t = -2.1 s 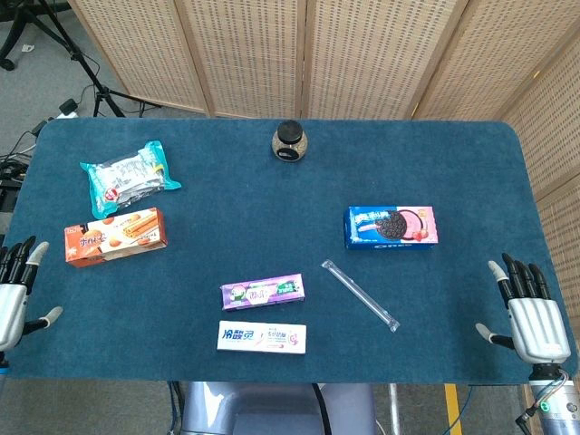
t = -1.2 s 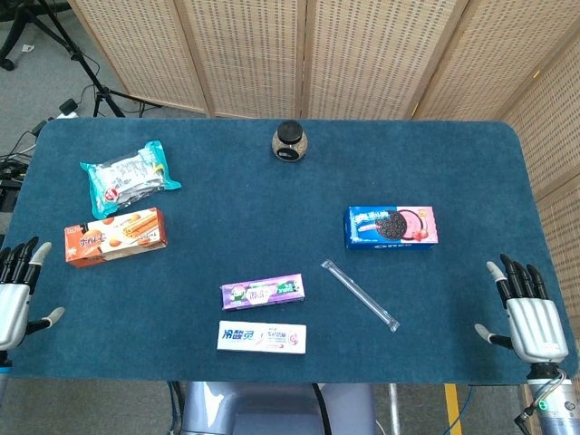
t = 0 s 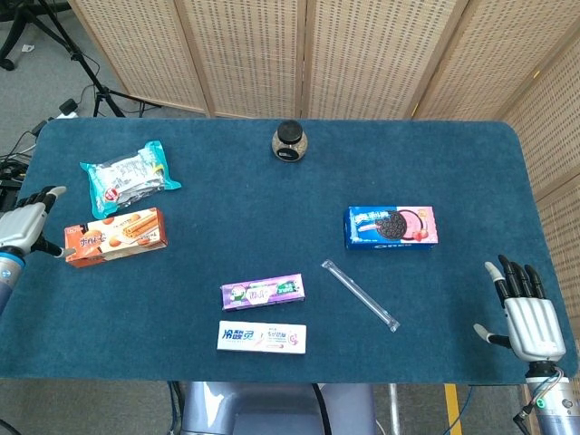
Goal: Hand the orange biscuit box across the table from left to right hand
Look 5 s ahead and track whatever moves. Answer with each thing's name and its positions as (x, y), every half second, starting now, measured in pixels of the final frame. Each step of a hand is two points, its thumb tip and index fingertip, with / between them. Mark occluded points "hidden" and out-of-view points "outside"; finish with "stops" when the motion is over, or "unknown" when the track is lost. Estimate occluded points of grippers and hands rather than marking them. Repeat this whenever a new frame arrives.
orange biscuit box: (116, 237) (116, 237) (116, 237) (116, 237) (120, 233) (142, 222) (187, 220) (243, 226) (268, 233) (285, 242) (293, 245)
left robot hand: (73, 251)/(64, 189) (82, 259)/(94, 202) (101, 259)/(107, 202) (115, 259)/(122, 207) (117, 252)/(123, 208) (138, 243)/(140, 199) (179, 242)/(186, 195) (230, 249)/(238, 198) (259, 256)/(267, 208) (277, 264)/(289, 217) (276, 260)/(290, 210)

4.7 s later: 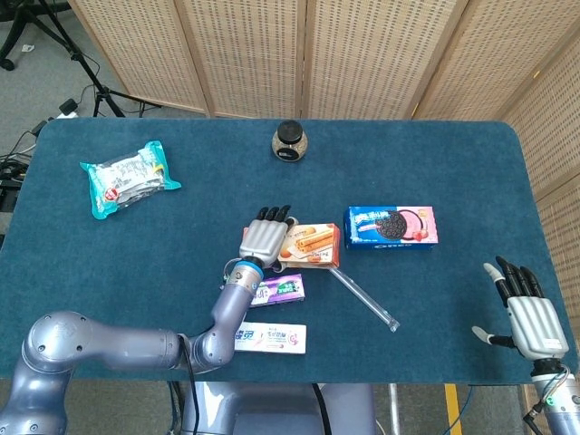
left robot hand: (283, 267)/(295, 220) (272, 256)/(286, 203) (252, 237)/(266, 178) (147, 248)/(153, 186) (91, 297)/(87, 239) (86, 299)/(80, 240) (84, 299)/(76, 240) (86, 297)/(79, 238) (88, 295)/(79, 237) stops
right robot hand: (474, 329)/(485, 265) (474, 329)/(485, 265) (474, 329)/(485, 265) (476, 326)/(488, 264) (476, 325)/(489, 262) (453, 312)/(459, 248) (423, 295)/(420, 230) (382, 273)/(374, 211) (353, 271)/(354, 211) (328, 269)/(331, 211) (315, 269)/(314, 216)

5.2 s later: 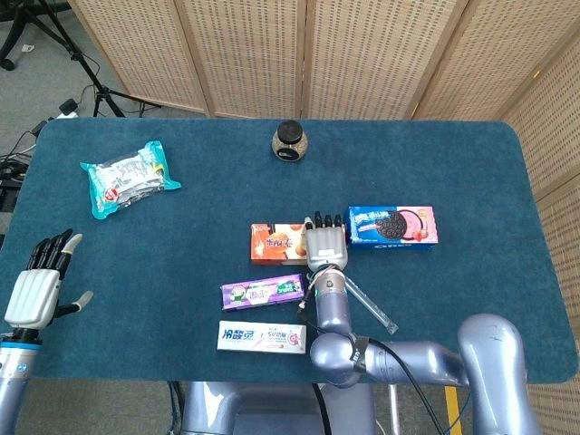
orange biscuit box: (298, 244) (296, 243) (298, 253) (304, 247) (329, 227) (388, 203) (455, 194) (498, 206) (501, 211) (490, 218) (478, 232)
left robot hand: (92, 294)/(81, 236) (93, 295)/(84, 237) (93, 295)/(85, 237) (95, 296)/(87, 238) (97, 297)/(90, 239) (100, 299)/(95, 241) (107, 304)/(105, 247) (113, 308)/(113, 251) (118, 311)/(119, 255) stops
right robot hand: (310, 268)/(307, 218) (302, 269)/(295, 218) (303, 273)/(297, 224) (309, 267)/(303, 217) (332, 250)/(329, 197) (388, 227)/(394, 173) (451, 217)/(468, 166) (492, 224)/(517, 179) (500, 227)/(526, 184) (484, 232)/(509, 191) (475, 233)/(499, 192)

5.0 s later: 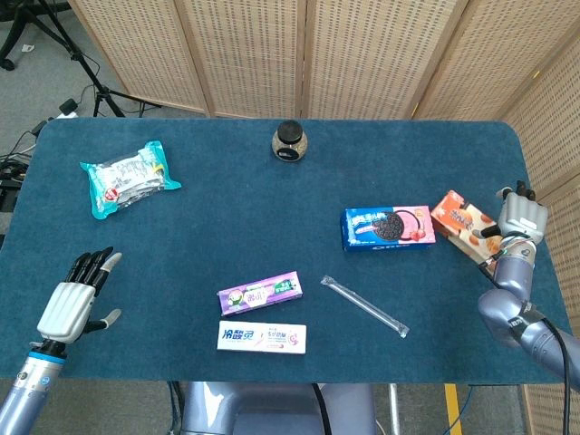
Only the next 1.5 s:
left robot hand: (119, 312)/(121, 254) (119, 310)/(121, 253) (113, 304)/(110, 247) (98, 300)/(91, 243)
right robot hand: (475, 233)/(499, 192) (472, 229)/(500, 185) (450, 239)/(467, 183) (467, 294)/(482, 240)

